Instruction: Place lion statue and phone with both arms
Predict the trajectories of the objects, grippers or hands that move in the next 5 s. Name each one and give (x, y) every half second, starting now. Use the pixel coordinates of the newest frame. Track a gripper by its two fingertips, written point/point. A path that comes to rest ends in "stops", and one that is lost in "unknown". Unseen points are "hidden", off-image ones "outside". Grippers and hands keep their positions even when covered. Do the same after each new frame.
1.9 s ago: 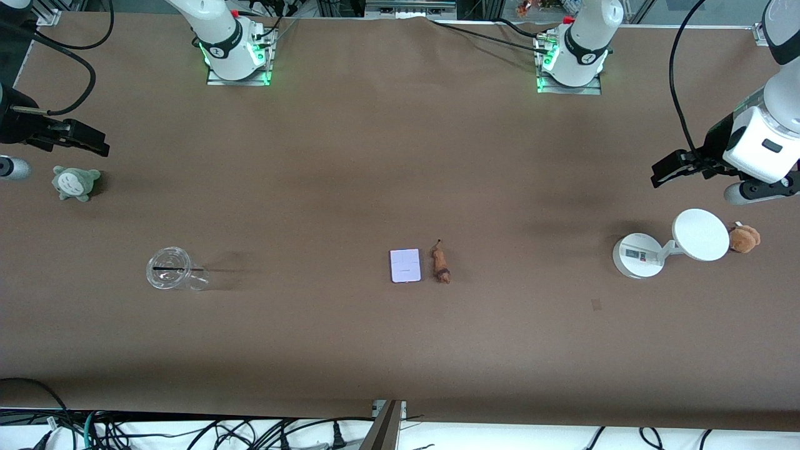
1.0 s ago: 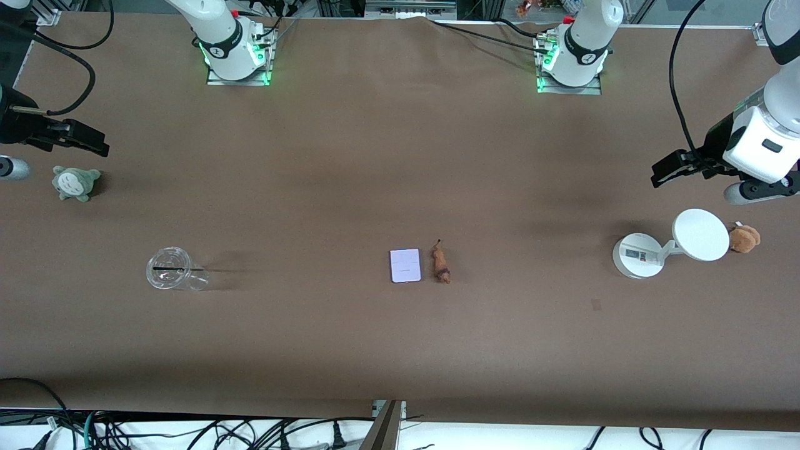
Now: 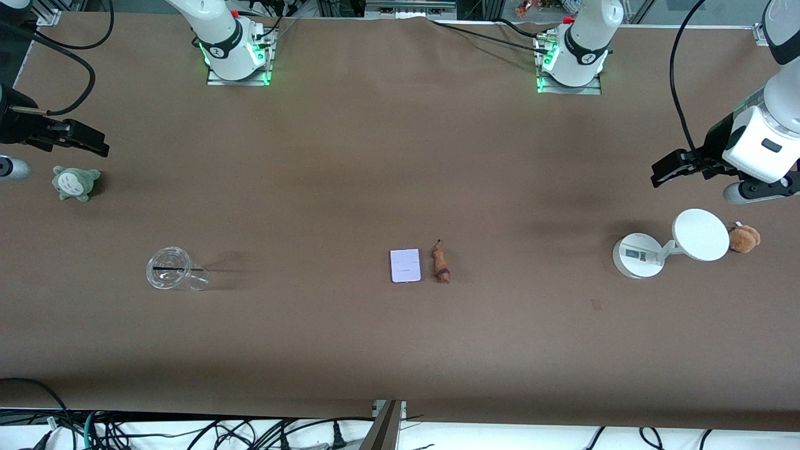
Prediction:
robot's left gripper: (655, 182)/(701, 174) (655, 182)/(701, 174) (655, 182)/(701, 174) (654, 181)/(701, 174) (654, 181)/(701, 174) (654, 181)/(701, 174) (654, 181)/(701, 174) (655, 182)/(701, 174) (653, 182)/(700, 174) (644, 190)/(689, 182) (577, 225)/(619, 219)

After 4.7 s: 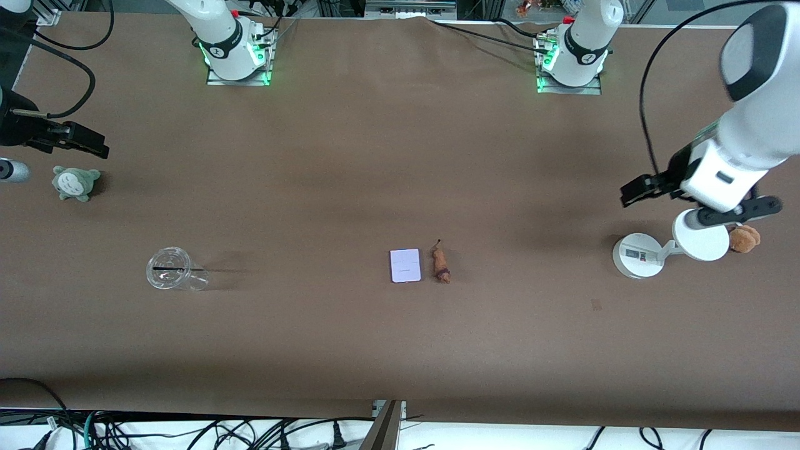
robot's left gripper: (626, 201)/(670, 193) (556, 242)/(596, 236) (481, 269)/(516, 259) (439, 281)/(471, 270) (427, 280)/(458, 269) (434, 280)/(447, 275) (448, 285)/(460, 280) (500, 277)/(513, 273) (570, 270)/(583, 268) (581, 270)/(593, 269) (580, 271)/(592, 269)
robot's right gripper: (54, 148)/(104, 153) (57, 152)/(107, 157) (73, 169)/(121, 174) (73, 175)/(121, 180) (105, 193)/(152, 196) (180, 234)/(220, 236) (263, 242)/(300, 244) (337, 250)/(371, 247) (377, 250)/(409, 244) (386, 259)/(419, 253) (388, 264)/(420, 257)

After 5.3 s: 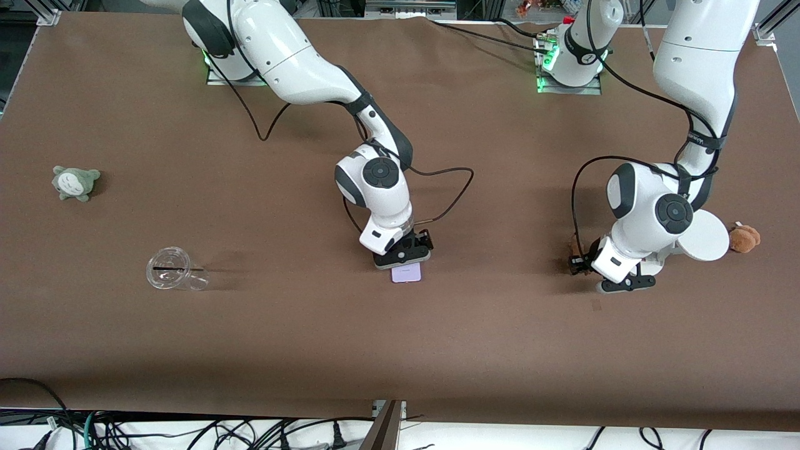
lavender phone: (405, 265) (405, 265) (394, 273) (318, 301) (259, 298) (246, 285) (240, 280) stops
robot's left gripper: (573, 271)/(585, 270) (565, 270)/(583, 268) (555, 268)/(586, 266) (573, 255)/(607, 253) (631, 218)/(670, 214) (661, 177)/(708, 172) (698, 151)/(751, 144) (702, 165)/(754, 158) (693, 162)/(743, 155) stops
robot's right gripper: (389, 264)/(422, 257) (390, 265)/(422, 258) (385, 270)/(413, 266) (299, 300)/(329, 300) (244, 291)/(272, 293) (231, 279)/(260, 281) (223, 273)/(251, 275) (217, 274)/(246, 275) (223, 277)/(257, 278) (206, 266)/(247, 267) (113, 239)/(162, 241)

